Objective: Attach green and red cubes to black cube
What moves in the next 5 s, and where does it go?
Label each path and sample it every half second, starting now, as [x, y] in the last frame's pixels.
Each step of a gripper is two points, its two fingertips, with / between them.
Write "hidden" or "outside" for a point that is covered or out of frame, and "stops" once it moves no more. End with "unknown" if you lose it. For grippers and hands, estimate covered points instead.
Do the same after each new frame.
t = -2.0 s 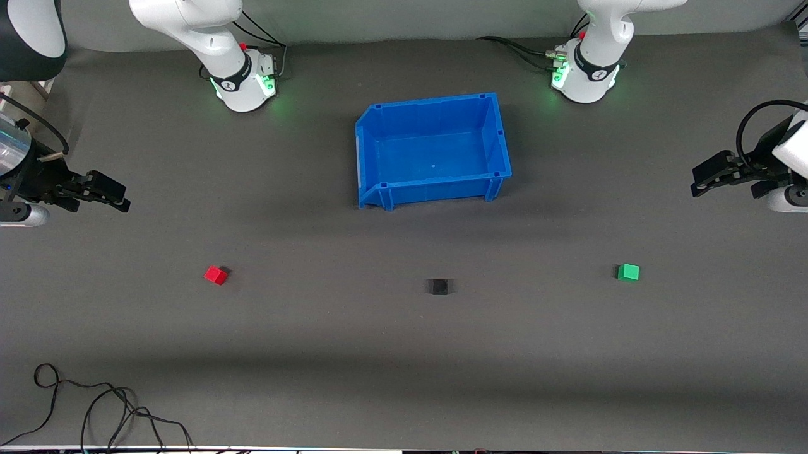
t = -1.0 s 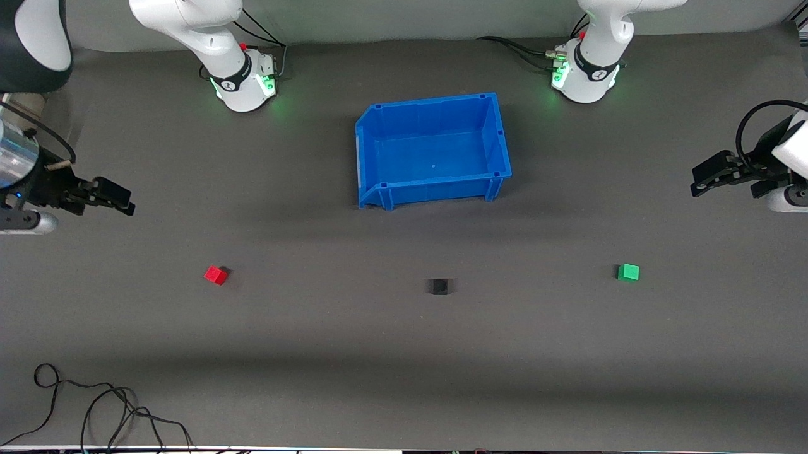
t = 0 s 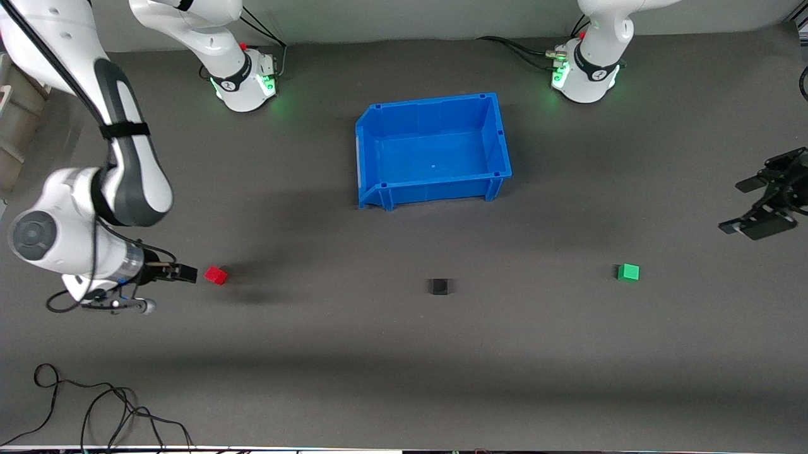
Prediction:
red cube: [217, 275] [217, 275] [217, 275] [217, 275] [217, 275] [223, 276] [255, 284] [302, 292] [340, 289] [375, 282] [411, 276]
green cube: [629, 272] [629, 272] [629, 272] [629, 272] [629, 272] [629, 272] [628, 271] [643, 279] [599, 281] [541, 282] [483, 283]
robot's left gripper: [722, 227]/[738, 190] [725, 245]/[725, 202] [681, 278]/[675, 239] [653, 294]/[646, 258] [637, 292]/[634, 259] [632, 286]/[630, 257] [629, 278]/[629, 265] [645, 287]/[642, 271] [605, 299]/[602, 283] [515, 300]/[512, 285] [473, 293]/[472, 279]
robot's right gripper: [156, 276]/[193, 278] [181, 282]/[212, 288] [195, 277]/[223, 286] [203, 277]/[225, 284] [209, 278]/[221, 282] [213, 279]/[224, 284] [249, 285]/[258, 294] [302, 290]/[305, 305] [333, 285]/[334, 300] [378, 277]/[378, 292] [410, 271]/[409, 285]

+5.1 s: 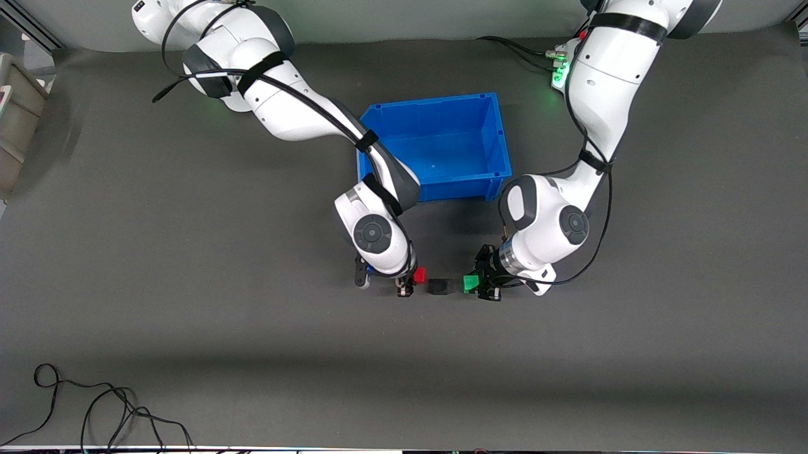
green cube: [471, 284] [466, 286] [459, 289] [452, 286] stops
robot's left gripper: [471, 292]/[469, 278] [466, 294]/[464, 280] [459, 296]/[457, 282] [451, 293]/[450, 279] [450, 292]/[449, 278] [451, 296]/[449, 273] [503, 311]/[501, 276] [601, 284]/[611, 248] [663, 237]/[691, 209] [688, 200]/[736, 192] [690, 194]/[742, 190]
robot's right gripper: [413, 269]/[412, 283] [413, 274]/[412, 288] [415, 280]/[414, 293] [418, 278]/[416, 291] [417, 278]/[416, 291] [420, 274]/[417, 305] [366, 271]/[369, 310] [259, 217]/[281, 257] [139, 201]/[182, 218] [116, 219]/[160, 224] [100, 221]/[145, 223]

